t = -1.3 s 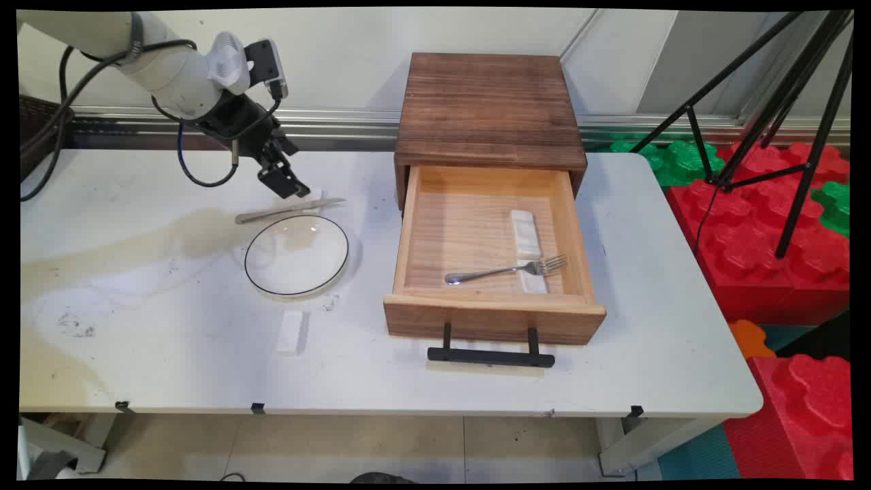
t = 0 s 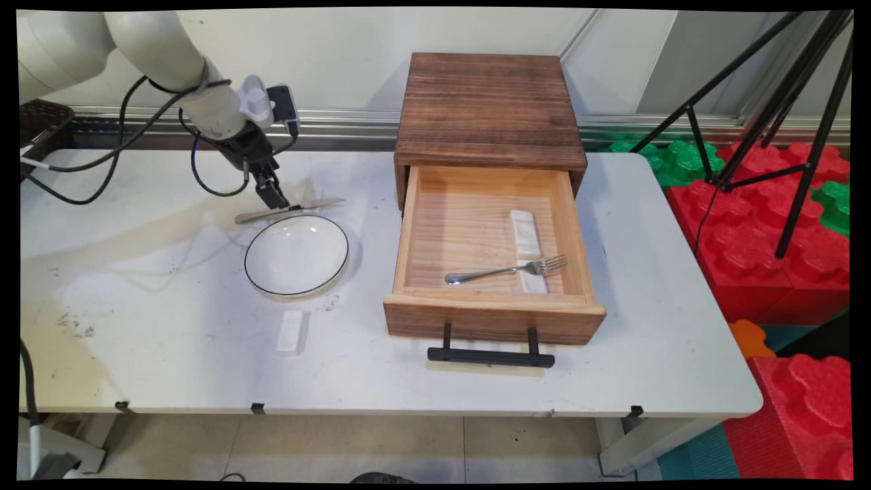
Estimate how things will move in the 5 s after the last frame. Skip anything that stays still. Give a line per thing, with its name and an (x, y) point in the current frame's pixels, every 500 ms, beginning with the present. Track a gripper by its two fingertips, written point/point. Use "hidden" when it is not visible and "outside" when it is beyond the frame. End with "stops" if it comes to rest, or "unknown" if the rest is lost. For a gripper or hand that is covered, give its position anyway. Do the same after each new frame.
silver table knife: (288, 210) (288, 210) (288, 210) (286, 210) (282, 199) (282, 169) (303, 134) (356, 111) (418, 116) (480, 140) (505, 170)
black robot gripper: (288, 211)/(282, 196) (287, 212)/(282, 199) (285, 213)/(282, 203) (283, 214)/(281, 206) (280, 204)/(277, 197) (281, 176)/(277, 169) (300, 141)/(296, 135) (352, 120)/(348, 113) (412, 126)/(408, 118) (472, 150)/(468, 143) (496, 179)/(492, 172)

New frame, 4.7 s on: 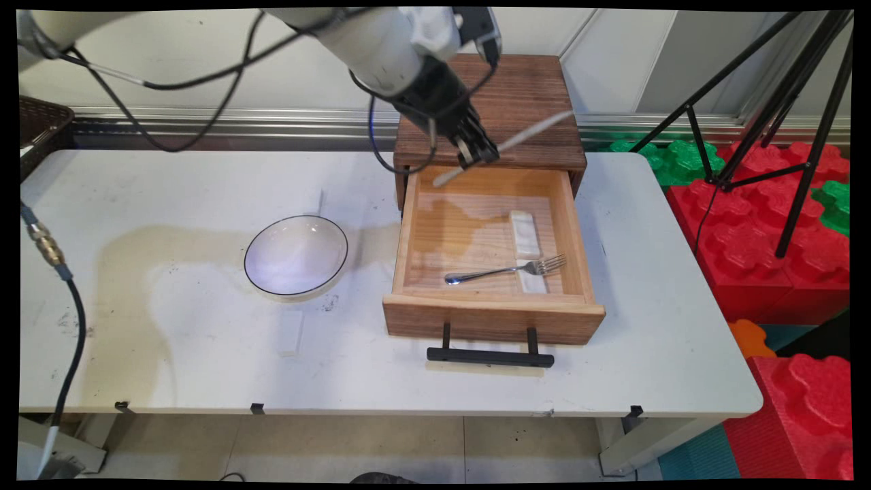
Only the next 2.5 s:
silver table knife: (501, 148) (507, 181) (511, 210) (510, 217) (508, 223) (506, 229)
black robot gripper: (493, 158)/(489, 151) (498, 190)/(494, 183) (502, 219)/(499, 211) (500, 229)/(497, 214) (497, 239)/(496, 217) (495, 246)/(494, 219)

